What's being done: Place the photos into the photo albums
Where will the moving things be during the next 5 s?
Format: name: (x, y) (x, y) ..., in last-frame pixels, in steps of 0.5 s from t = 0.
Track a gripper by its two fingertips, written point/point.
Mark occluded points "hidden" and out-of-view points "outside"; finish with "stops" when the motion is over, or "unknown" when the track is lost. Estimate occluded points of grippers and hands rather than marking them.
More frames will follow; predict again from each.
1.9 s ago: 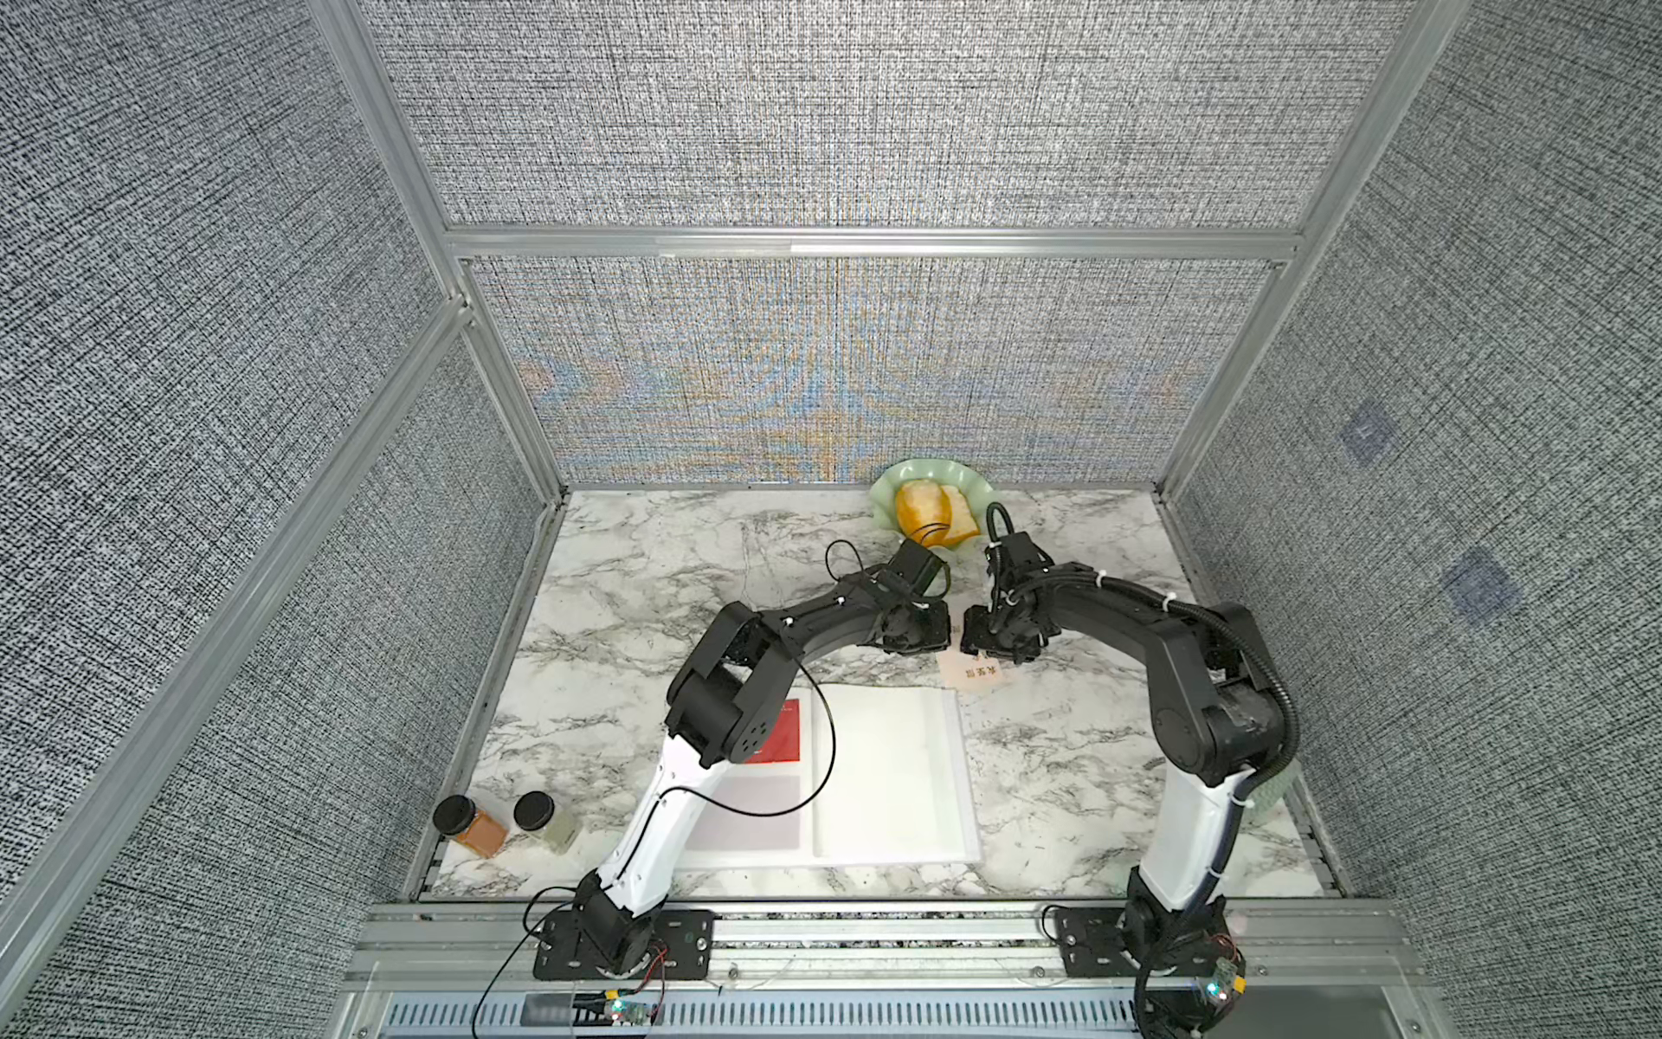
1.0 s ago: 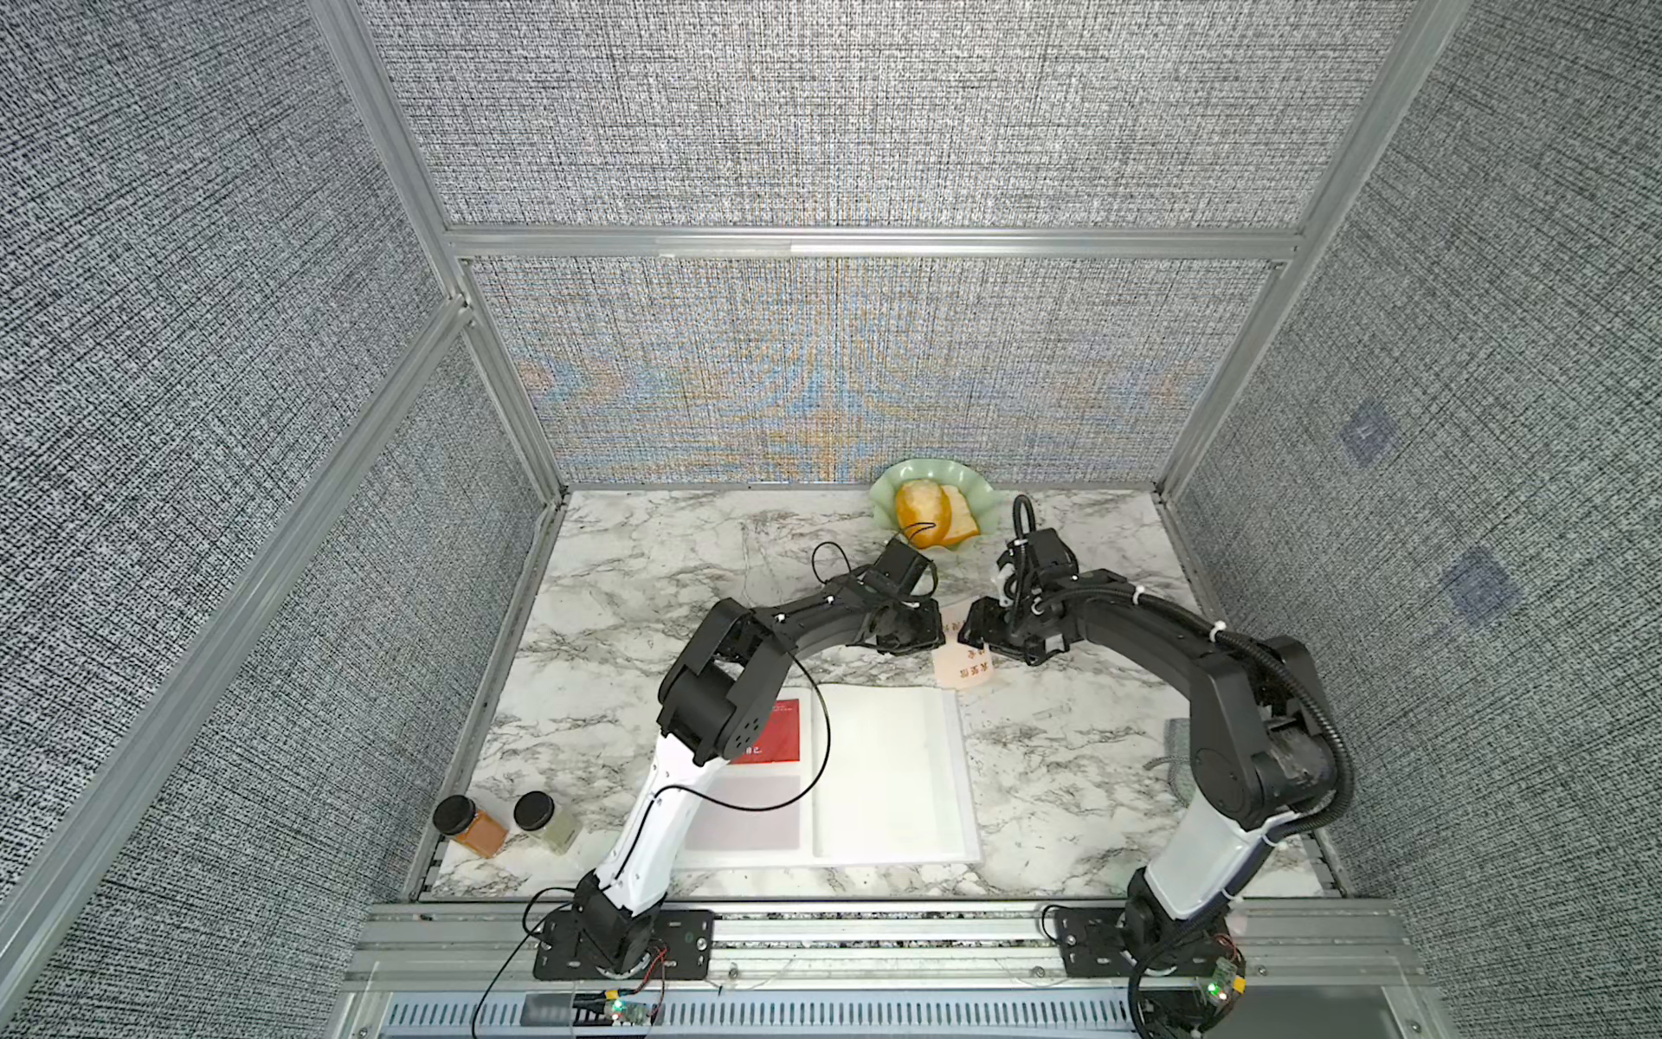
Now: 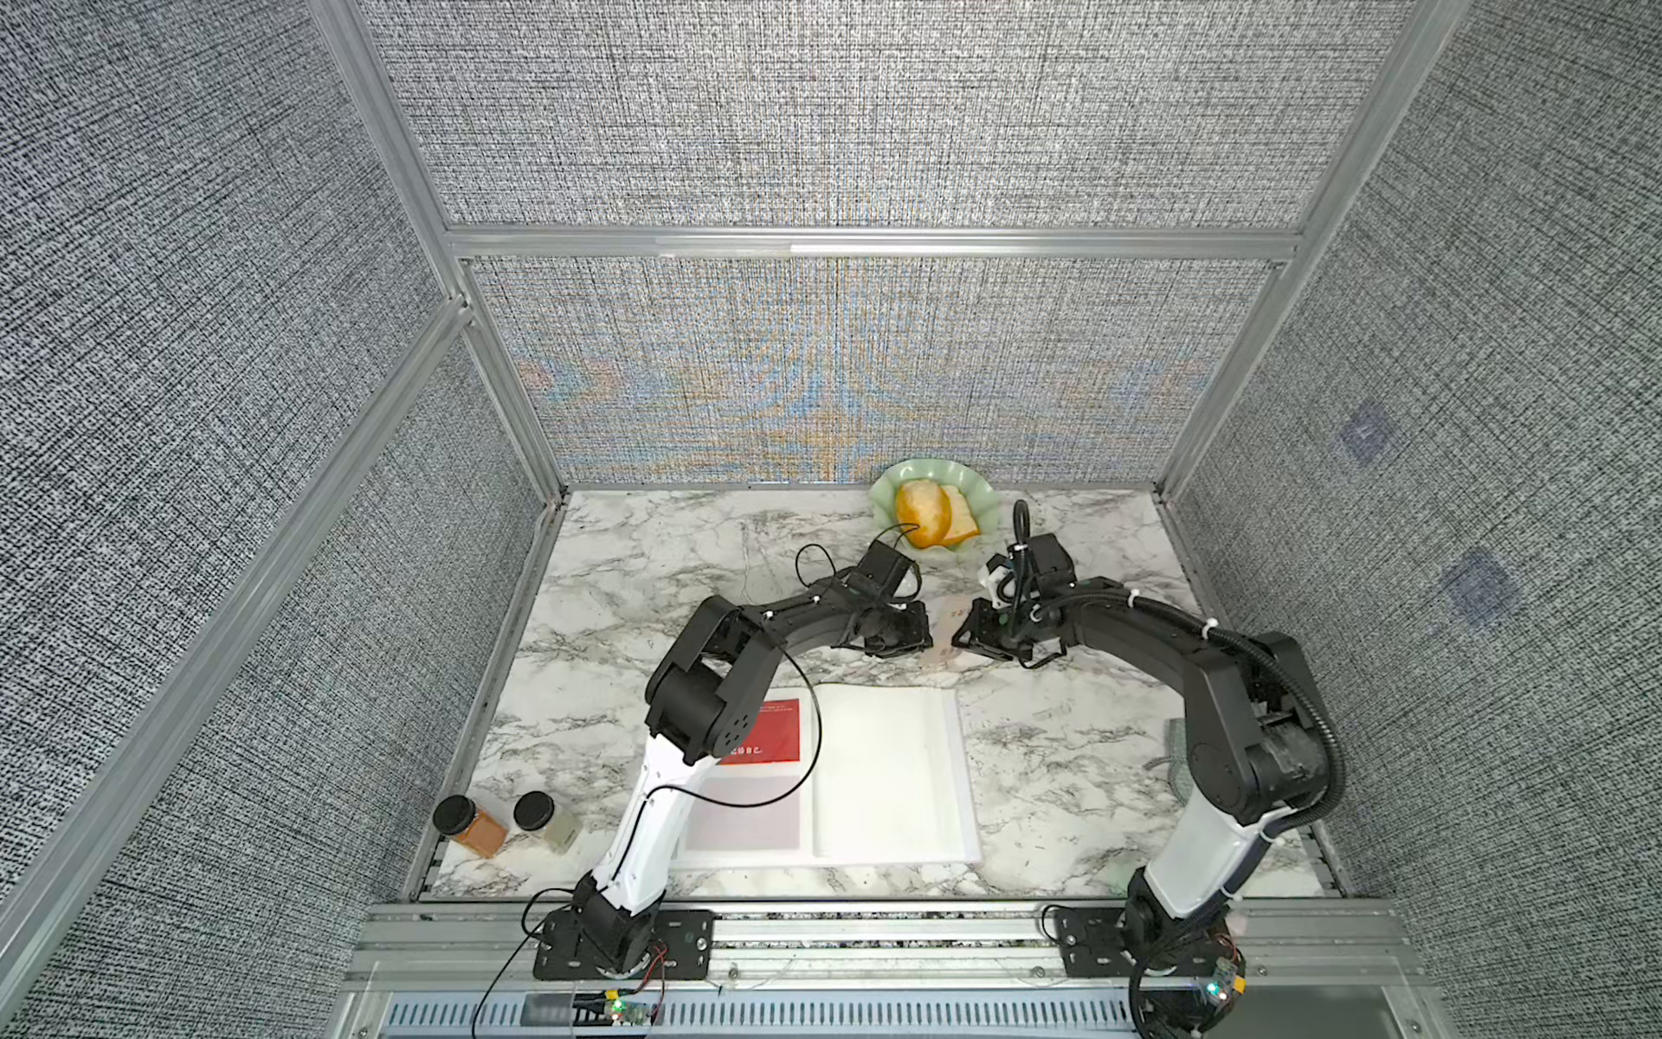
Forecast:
peach photo card with red writing: (948, 631) (955, 624) (959, 626) (956, 640) (930, 668) (922, 680) (901, 686) (893, 691) (886, 686) (856, 665) (830, 645)
robot's left gripper: (923, 644)/(932, 642) (925, 645)/(932, 644) (904, 612)/(920, 608) (864, 631)/(881, 626) (873, 659)/(884, 655) (863, 656)/(873, 652) (877, 660)/(885, 656) (885, 662)/(886, 661) (875, 656)/(875, 656) (830, 640)/(830, 640) (795, 628)/(795, 628)
robot's right gripper: (953, 641)/(963, 644) (962, 634)/(963, 634) (987, 628)/(987, 628) (966, 663)/(967, 664) (940, 704)/(941, 705) (948, 703)/(948, 703) (924, 710)/(924, 710) (918, 713)/(918, 713) (917, 703)/(922, 707) (913, 697)/(921, 704) (878, 672)/(885, 680)

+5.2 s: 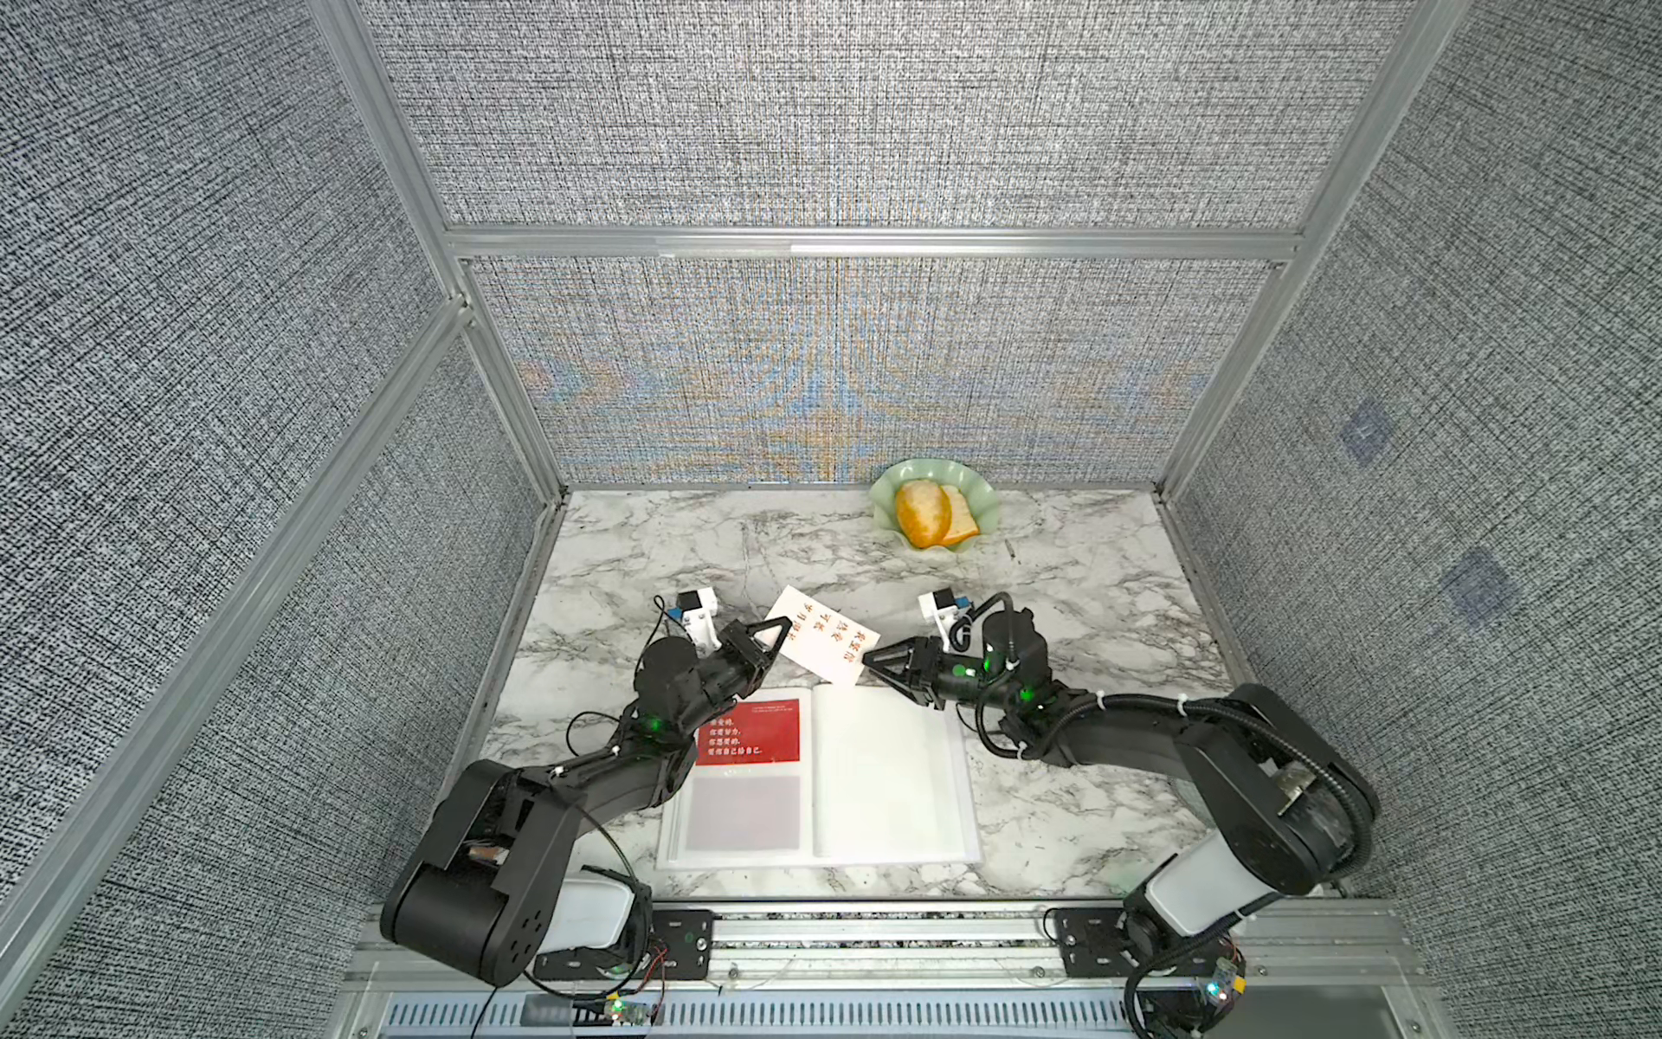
peach photo card with red writing: (821, 636) (812, 636) (809, 634) (815, 646) (828, 709) (847, 757) (853, 770) (851, 778) (847, 788) (843, 797) (832, 803)
robot's left gripper: (788, 622)/(788, 622) (783, 623)/(783, 623) (774, 623)/(775, 623) (753, 629)/(768, 613) (713, 708)/(731, 694) (700, 763)/(716, 750) (690, 785)/(705, 771) stops
robot's right gripper: (864, 657)/(869, 666) (836, 642)/(838, 648) (834, 638)/(834, 638) (842, 641)/(842, 641) (857, 706)/(858, 706) (864, 759)/(864, 759) (875, 763)/(876, 763) (865, 771)/(866, 771) (865, 772)/(866, 772) (865, 785)/(867, 785) (867, 794)/(868, 794)

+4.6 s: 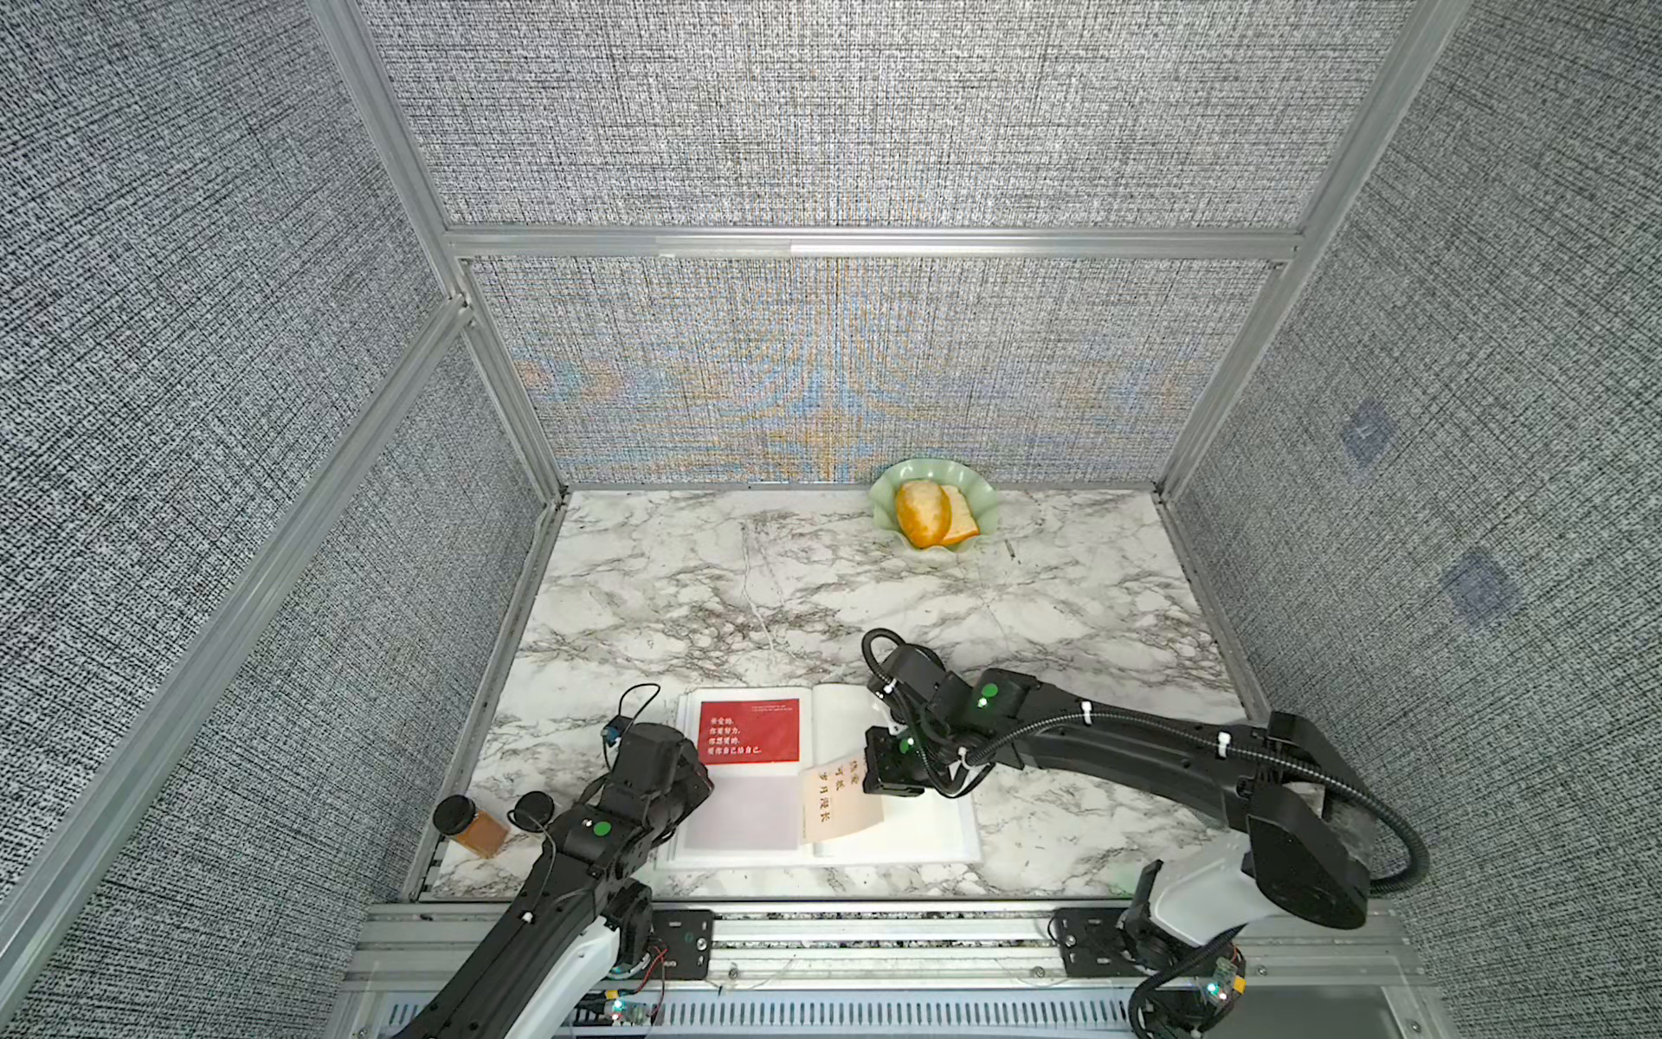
peach photo card with red writing: (841, 800) (830, 804) (800, 803) (797, 803) (796, 803) (795, 803) (791, 803) (775, 805) (753, 808) stops
robot's left gripper: (689, 784)/(703, 771) (688, 787)/(702, 774) (686, 791)/(700, 778) (681, 795)/(696, 781) (680, 795)/(694, 782) (680, 795)/(694, 781) (680, 795)/(694, 781) (680, 794)/(695, 780) (679, 795)/(694, 781) (671, 786)/(692, 767) (648, 798)/(680, 770)
robot's right gripper: (866, 787)/(867, 787) (866, 794)/(867, 795) (831, 795)/(832, 795) (830, 797)/(843, 798) (828, 798)/(842, 799) (824, 797)/(842, 797) (833, 799)/(853, 799) (803, 796)/(823, 795) (779, 806)/(798, 805) (794, 796)/(813, 796) (884, 772)/(906, 775)

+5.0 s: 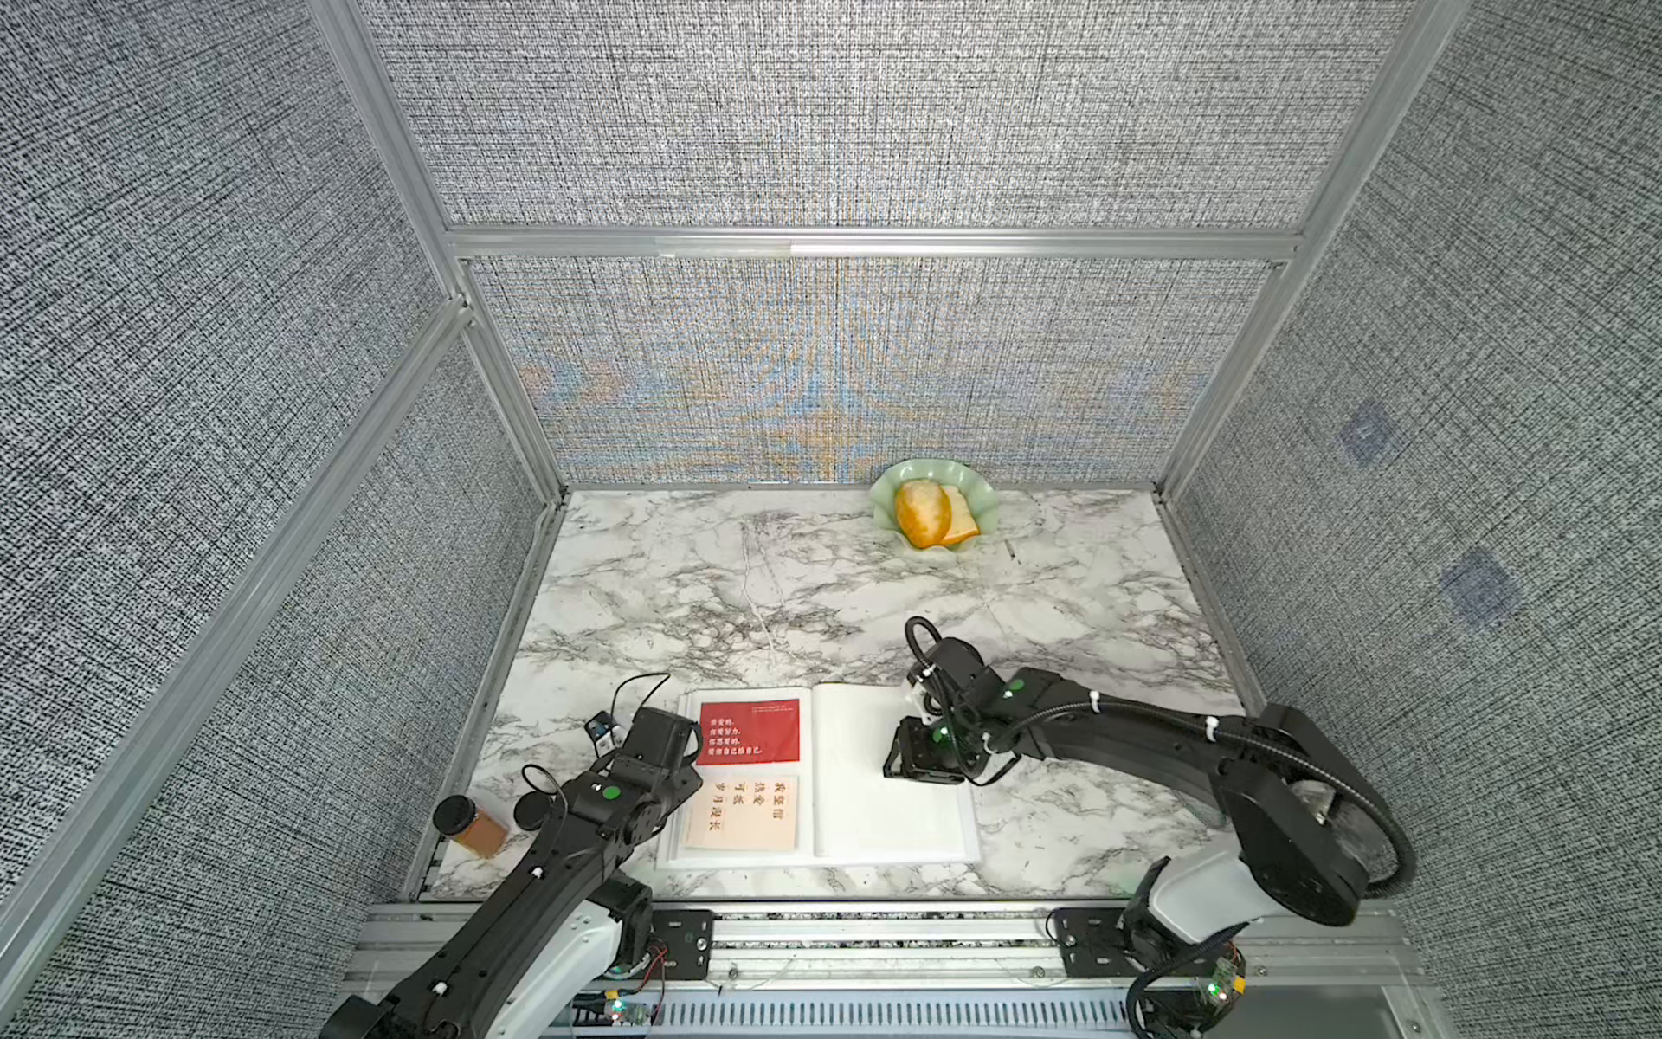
peach photo card with red writing: (745, 808) (745, 808) (754, 807) (769, 805) (774, 805) (774, 805) (774, 802) (780, 793) (808, 779) (848, 768) (872, 761)
pale pink photo album: (818, 774) (818, 774) (827, 773) (844, 771) (849, 771) (849, 771) (849, 766) (853, 754) (868, 736) (881, 724) (883, 718)
robot's left gripper: (648, 798)/(680, 770) (665, 793)/(696, 762) (674, 793)/(703, 762) (694, 790)/(723, 760) (696, 792)/(725, 762) (696, 792)/(725, 762) (696, 789)/(725, 761) (700, 782)/(729, 757) (733, 766)/(764, 746) (768, 755)/(799, 738) (798, 743)/(830, 728)
robot's right gripper: (884, 772)/(906, 775) (931, 777)/(959, 783) (972, 790)/(1004, 797) (976, 820)/(1010, 829) (979, 839)/(1016, 847) (972, 841)/(1011, 846) (972, 829)/(1010, 836) (972, 801)/(1010, 808) (963, 757)/(997, 765) (952, 724)/(979, 730) (937, 708)/(961, 713)

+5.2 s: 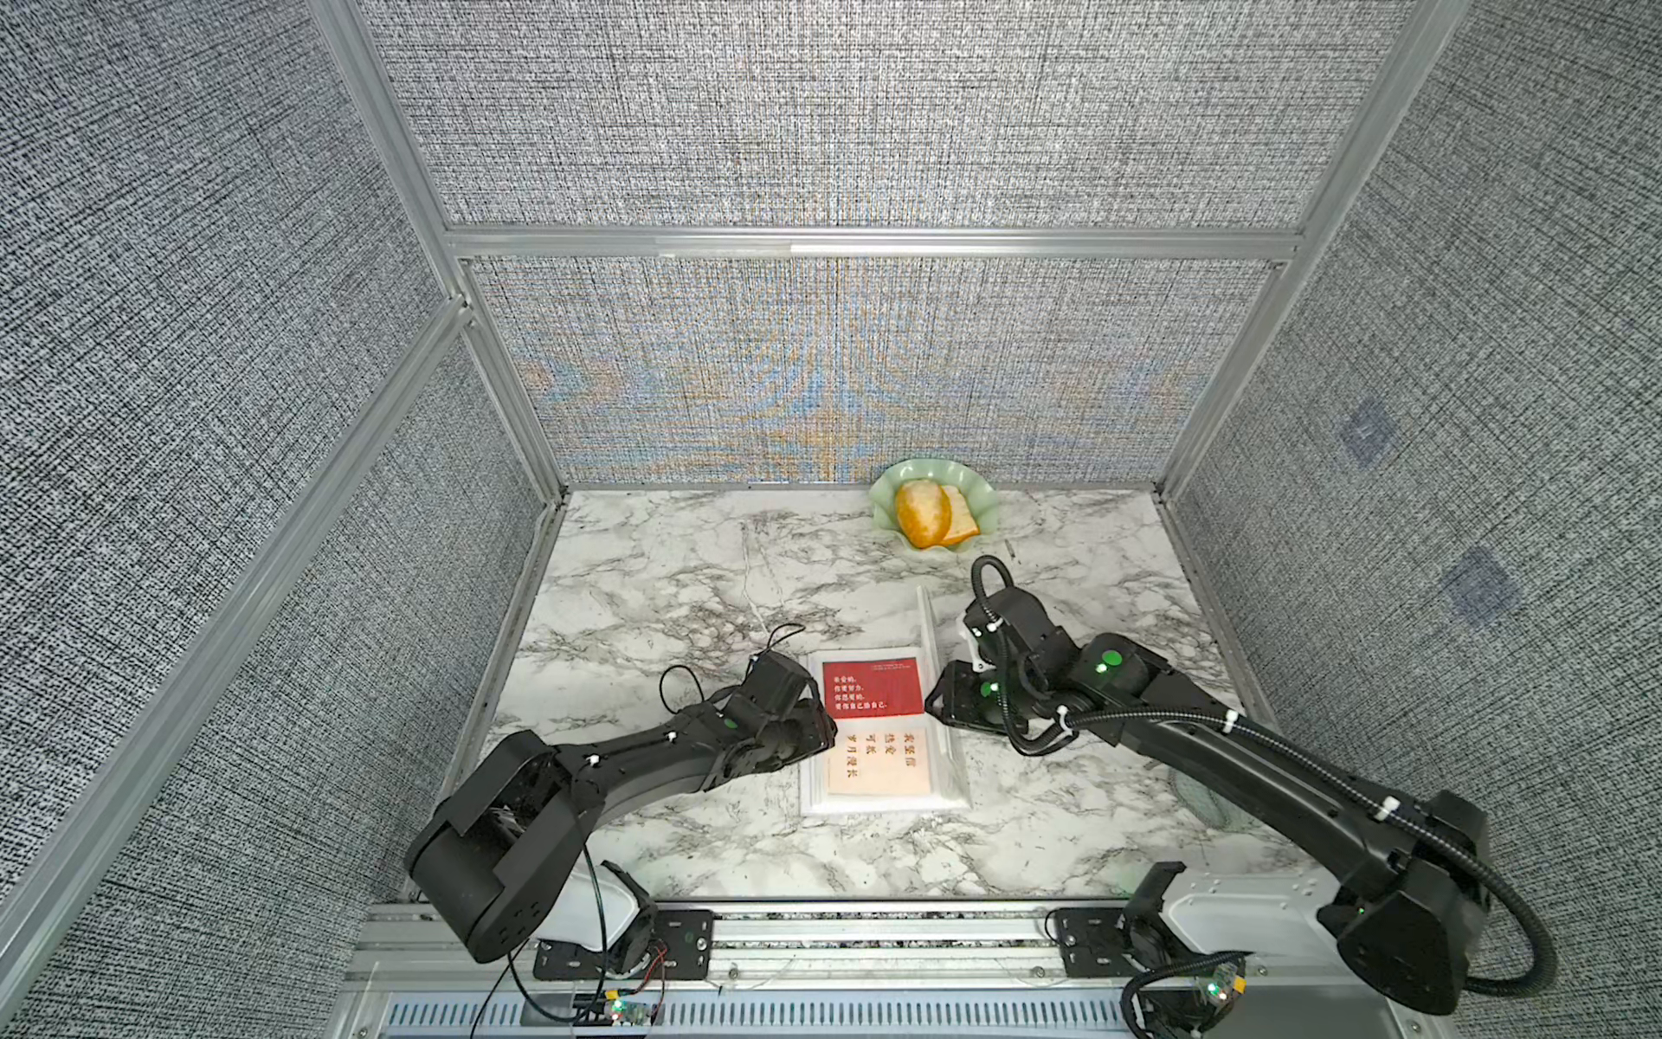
robot's left gripper: (803, 742)/(835, 728) (796, 737)/(829, 724) (755, 722)/(788, 707) (720, 710)/(760, 693) (689, 683)/(749, 661) (693, 656)/(756, 641) (652, 620)/(716, 603) (598, 621)/(664, 599) (580, 641)/(647, 623) (586, 638)/(652, 623) (604, 633)/(668, 626)
robot's right gripper: (926, 705)/(950, 710) (878, 705)/(900, 709) (823, 688)/(852, 692) (822, 657)/(857, 661) (892, 620)/(946, 635) (963, 608)/(1016, 630) (1000, 610)/(1054, 632) (1024, 612)/(1085, 628) (1051, 622)/(1120, 631) (1062, 623)/(1131, 632) (1073, 627)/(1143, 636)

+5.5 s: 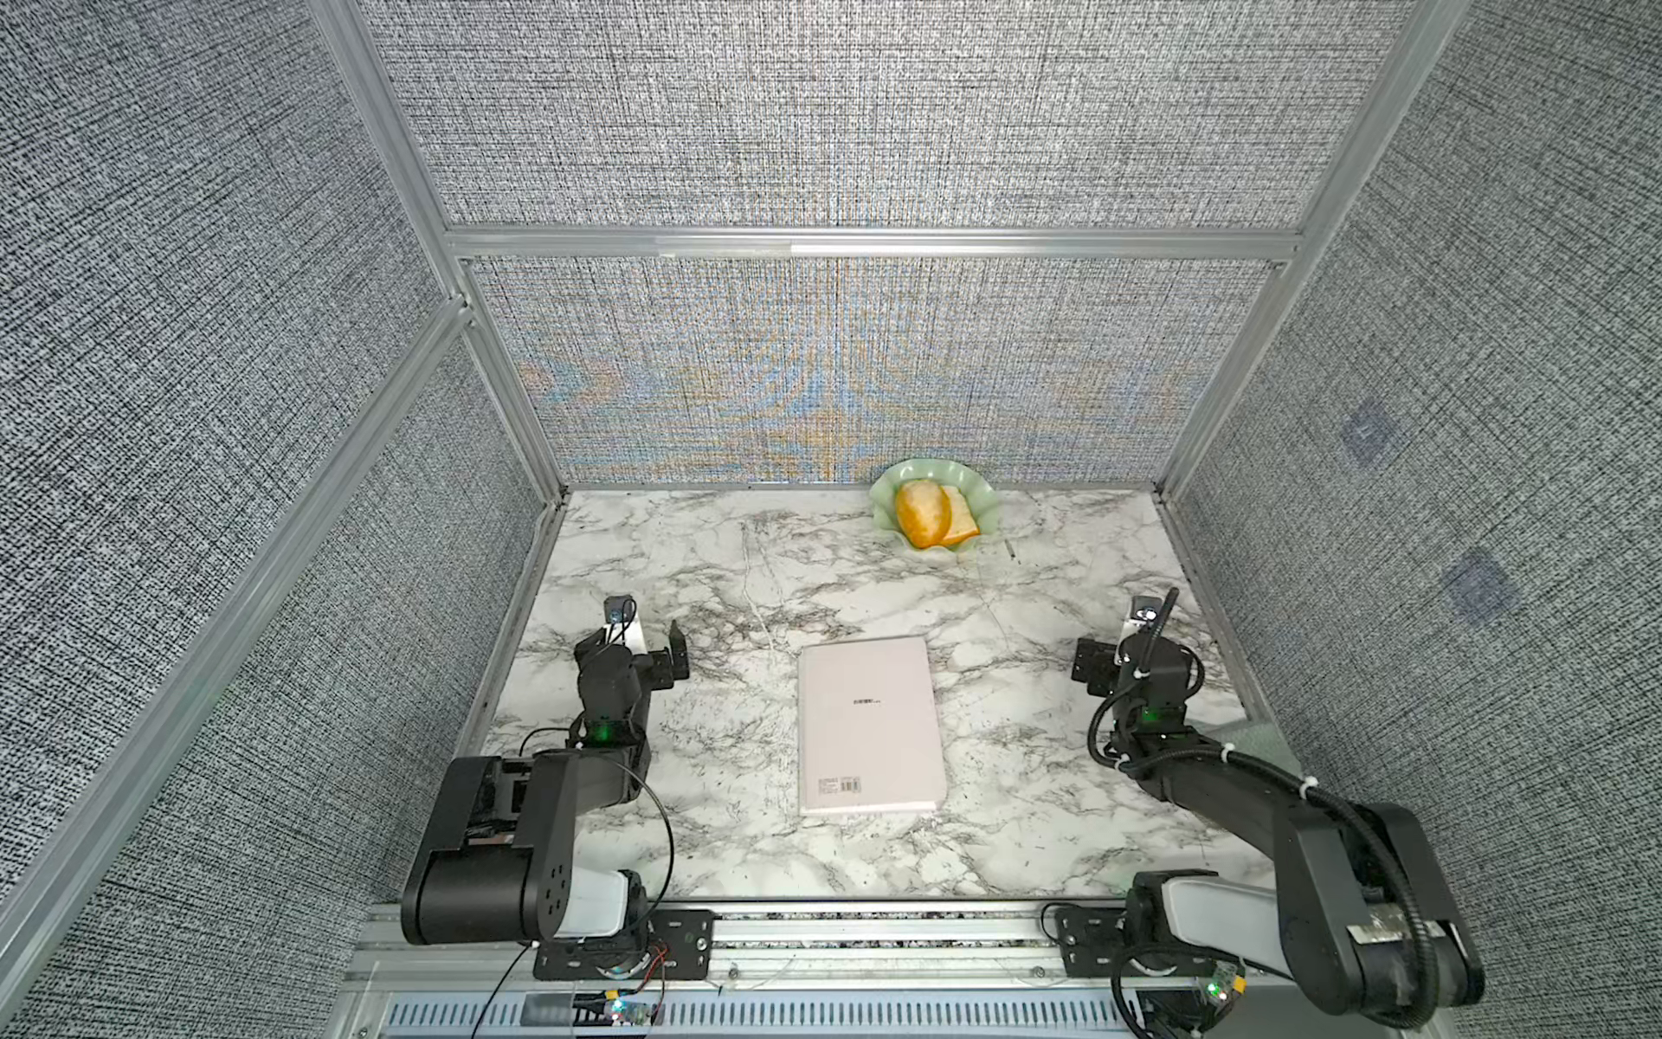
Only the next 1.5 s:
robot's right gripper: (1091, 637)/(1160, 648) (1073, 636)/(1137, 643) (1069, 623)/(1133, 629) (1069, 623)/(1132, 628)

